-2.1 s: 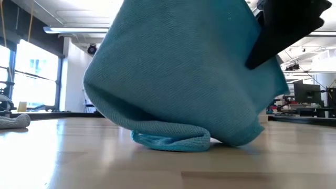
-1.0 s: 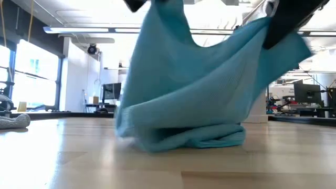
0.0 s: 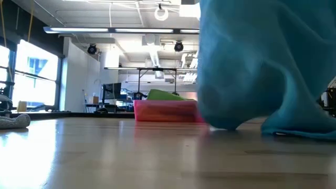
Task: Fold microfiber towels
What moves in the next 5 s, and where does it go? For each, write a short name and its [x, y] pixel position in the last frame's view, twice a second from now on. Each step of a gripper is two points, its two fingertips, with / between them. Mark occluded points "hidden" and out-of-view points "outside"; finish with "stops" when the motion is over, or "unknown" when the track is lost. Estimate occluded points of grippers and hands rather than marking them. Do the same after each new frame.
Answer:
teal microfiber towel: [273, 59] [273, 53] [247, 50] [233, 71] [223, 81] [202, 69] [192, 65] [202, 81] [212, 97] [209, 108] [202, 114]
robot's left gripper: outside outside outside [160, 7]/[161, 7] [171, 15]/[171, 15] outside outside [149, 17]/[149, 17] [144, 25]/[144, 25] [147, 53]/[147, 53] [137, 77]/[137, 77]
robot's right gripper: outside outside outside [311, 24]/[311, 24] [292, 51]/[292, 51] [234, 7]/[234, 7] [231, 13]/[231, 13] [270, 55]/[270, 55] [306, 84]/[306, 84] [264, 87]/[264, 87] [240, 94]/[240, 94]

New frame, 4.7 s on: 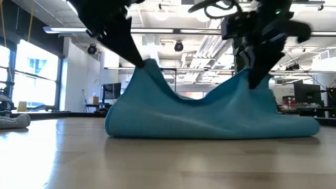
teal microfiber towel: [205, 111] [201, 117] [201, 119] [201, 121] [202, 124] [202, 125] [201, 125] [196, 125] [191, 125] stops
robot's left gripper: [142, 64]/[142, 64] [139, 75]/[139, 75] [140, 77]/[140, 77] [134, 85]/[134, 85] [128, 106]/[131, 109] [122, 104]/[124, 112] [129, 96]/[123, 100] [141, 104]/[137, 106] [119, 123]/[114, 125] [135, 106]/[128, 97] [128, 111]/[121, 109]
robot's right gripper: [250, 89]/[250, 89] [240, 104]/[240, 104] [242, 102]/[243, 100] [232, 111]/[233, 109] [236, 123]/[236, 121] [245, 127]/[245, 125] [266, 129]/[265, 126] [256, 129]/[256, 129] [225, 119]/[230, 121] [227, 117]/[233, 120] [228, 110]/[236, 114]

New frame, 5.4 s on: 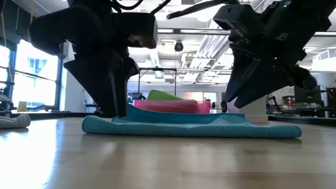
teal microfiber towel: [190, 125] [190, 125] [192, 124] [192, 124] [192, 129] [239, 138] stops
robot's left gripper: [122, 114]/[113, 114] [115, 123]/[106, 125] [131, 95]/[117, 77] [136, 78]/[123, 68] [88, 95]/[65, 89] [99, 85]/[69, 78] [122, 59]/[85, 54] [120, 60]/[84, 53] [139, 32]/[96, 24] [177, 97]/[146, 107] [160, 132]/[134, 140]
robot's right gripper: [226, 101]/[234, 106] [222, 126]/[231, 130] [249, 132]/[252, 128] [198, 104]/[205, 108] [187, 134]/[195, 138] [280, 94]/[274, 100] outside outside outside outside outside/[303, 115]

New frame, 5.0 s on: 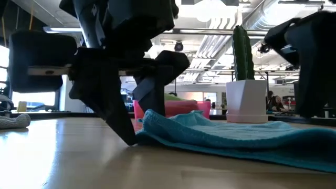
teal microfiber towel: [239, 140] [240, 139] [219, 112] [198, 105] [188, 119] [184, 122] [180, 124] [175, 125] [170, 125] stops
robot's left gripper: [160, 132]/[134, 140] [158, 141]/[144, 146] [148, 139]/[147, 139] [139, 25]/[136, 22] [147, 95]/[147, 95] [146, 109]/[145, 110] [147, 109]/[143, 114] [150, 99]/[144, 109] [149, 98]/[145, 108] [134, 84]/[129, 95] [124, 79]/[117, 87]
robot's right gripper: outside/[303, 115] outside/[292, 157] [329, 163]/[326, 162] [324, 68]/[322, 68] [238, 111]/[238, 111] [226, 123]/[225, 121] [224, 125]/[224, 116] [238, 96]/[238, 90] [207, 76]/[213, 74] [240, 77]/[242, 73] [264, 71]/[265, 66]

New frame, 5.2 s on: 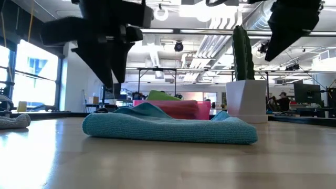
teal microfiber towel: [170, 125] [176, 126] [183, 127] [203, 128] stops
robot's left gripper: [120, 80]/[110, 85] [136, 103]/[131, 103] [129, 134]/[124, 136] [153, 98]/[155, 91] [128, 71]/[126, 55] [101, 92]/[108, 79] [113, 87]/[122, 73] [119, 84]/[129, 70] [121, 81]/[132, 66] [114, 86]/[128, 69] [126, 128]/[141, 117]
robot's right gripper: [267, 61]/[268, 56] [235, 75]/[241, 83] [222, 101]/[238, 118] [237, 100]/[251, 107] [277, 90]/[284, 90] [271, 94]/[274, 103] [275, 93]/[275, 102] [267, 82]/[267, 95] [270, 84]/[268, 96] stops

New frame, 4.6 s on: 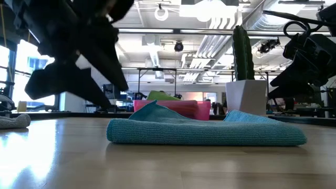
teal microfiber towel: [205, 128] [205, 128] [210, 128] [224, 129] [242, 128] [241, 114] [223, 94] [191, 89] [181, 92] [172, 95] [164, 97]
robot's left gripper: [111, 101]/[126, 86] [130, 129]/[145, 119] [141, 128]/[161, 115] [156, 136]/[174, 126] [173, 129]/[174, 129] [214, 97]/[214, 97] [209, 73]/[209, 73] [176, 82]/[176, 82] [154, 93]/[155, 93] [148, 93]/[153, 95] [145, 71]/[152, 74]

